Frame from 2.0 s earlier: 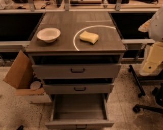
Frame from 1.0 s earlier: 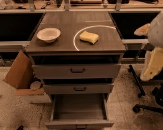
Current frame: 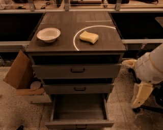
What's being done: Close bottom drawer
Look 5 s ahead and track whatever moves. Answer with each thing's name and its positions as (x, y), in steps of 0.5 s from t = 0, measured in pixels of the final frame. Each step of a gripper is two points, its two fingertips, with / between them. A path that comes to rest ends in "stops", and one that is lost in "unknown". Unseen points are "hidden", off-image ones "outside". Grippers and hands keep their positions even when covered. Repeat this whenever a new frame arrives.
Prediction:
robot gripper with yellow fingers: (122, 63)/(133, 107) (108, 79)/(116, 117) (103, 84)/(110, 120) (95, 89)/(99, 123) (86, 98)/(88, 129) (84, 103)/(86, 129) (86, 105)/(89, 129) (88, 111)/(91, 129) (89, 119)/(91, 129) (90, 126)/(91, 129) (91, 129)/(92, 129)

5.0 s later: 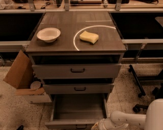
gray drawer with black handle: (80, 112) (80, 112) (80, 112) (80, 111) (80, 111) (80, 107) (80, 104) (80, 104) (80, 104) (80, 103) (80, 101)
robot gripper with yellow fingers: (91, 129)/(92, 129) (91, 129)/(92, 129) (92, 129)/(93, 129) (93, 129)/(94, 129) (93, 128)/(94, 129) (93, 125)/(94, 127) (93, 122)/(94, 124) (93, 121)/(94, 123) (93, 118)/(93, 120) (93, 114)/(93, 117) (93, 110)/(93, 113)

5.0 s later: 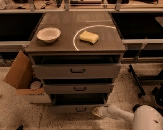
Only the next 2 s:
gray drawer with black handle: (80, 101) (80, 99) (79, 97) (79, 96) (79, 96)
robot gripper with yellow fingers: (93, 110)/(93, 113) (93, 107)/(94, 110) (93, 104)/(93, 106) (93, 102)/(93, 104) (92, 102)/(93, 104)

